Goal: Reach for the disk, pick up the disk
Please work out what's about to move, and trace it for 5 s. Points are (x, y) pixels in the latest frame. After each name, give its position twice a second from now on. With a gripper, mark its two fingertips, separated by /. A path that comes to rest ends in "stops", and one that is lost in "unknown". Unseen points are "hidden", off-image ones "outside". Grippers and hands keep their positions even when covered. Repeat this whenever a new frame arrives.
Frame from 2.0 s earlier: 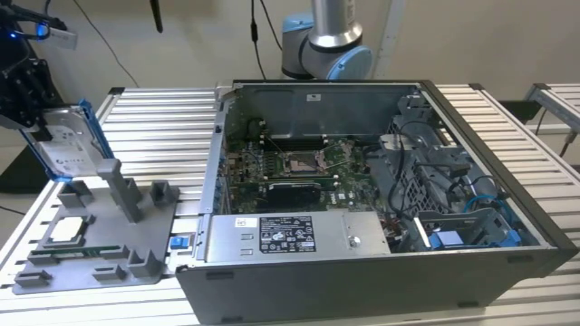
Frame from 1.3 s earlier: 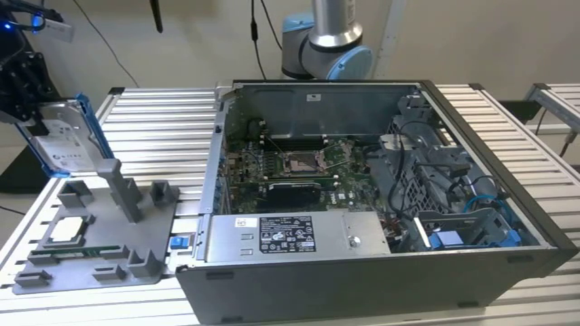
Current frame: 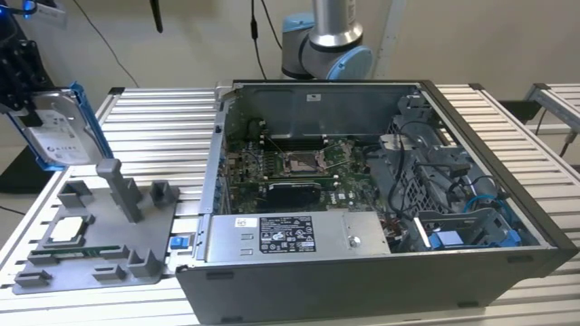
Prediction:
hard disk in blue caddy: (59, 128) (57, 124) (55, 120) (53, 117) (51, 112) (49, 108) (46, 103) (44, 99) (42, 94) (39, 89) (36, 84)
black robot gripper: (34, 125)/(39, 118) (31, 121)/(36, 114) (29, 118)/(34, 110) (26, 114)/(32, 107) (23, 110)/(28, 102) (20, 105)/(25, 98) (16, 100)/(22, 93) (13, 95)/(19, 88) (10, 90)/(16, 83) (6, 85)/(13, 78) (3, 80)/(10, 73)

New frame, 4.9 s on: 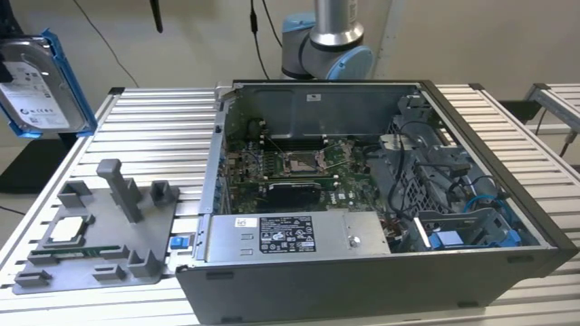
hard disk in blue caddy: (37, 85) (34, 78) (30, 73) (28, 69) (26, 66) (22, 60) (18, 53) (15, 47) (11, 41) (8, 36) (7, 34)
black robot gripper: (4, 81)/(11, 74) (0, 74)/(6, 67) (0, 69)/(3, 62) outside outside outside outside outside outside outside outside

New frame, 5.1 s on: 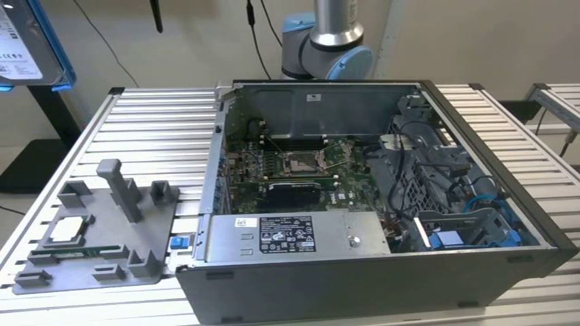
hard disk in blue caddy: (7, 34) (7, 32) (6, 31) (4, 28) (3, 25) (2, 22) (1, 19) (0, 18) (0, 18) (2, 18) (7, 17)

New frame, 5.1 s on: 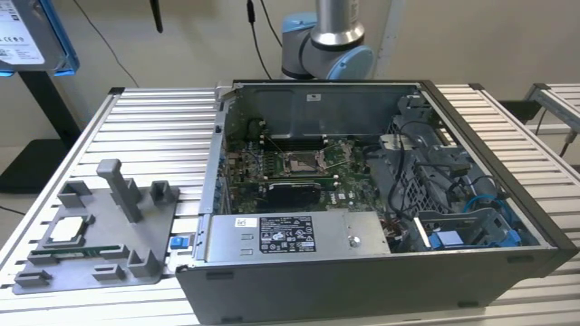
hard disk in blue caddy: (8, 17) (17, 17) (25, 17) (34, 17) (43, 17) (52, 17) (62, 16) (70, 16) (82, 16) (92, 16) (101, 16)

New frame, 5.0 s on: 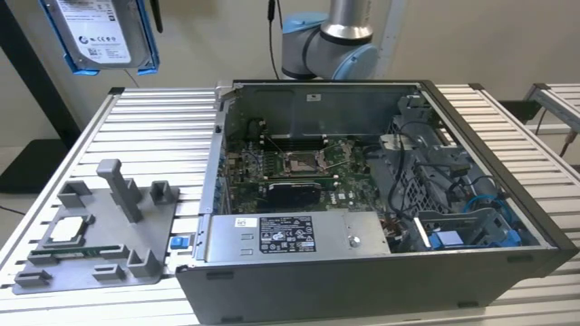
hard disk in blue caddy: (101, 16) (111, 16) (122, 16) (133, 16) (143, 15) (152, 15) (161, 15) (170, 15) (178, 14) (187, 14) (196, 14)

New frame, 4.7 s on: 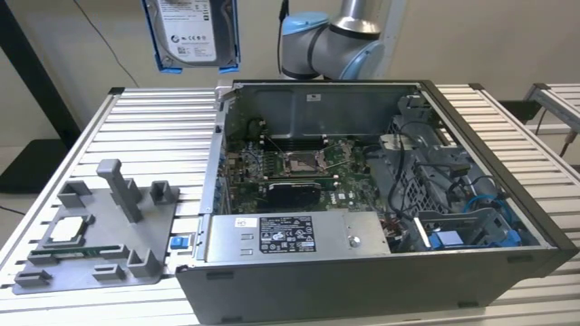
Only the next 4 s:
hard disk in blue caddy: (190, 14) (200, 14) (209, 14) (216, 14) (223, 14) (232, 14) (241, 14) (250, 13) (259, 13)

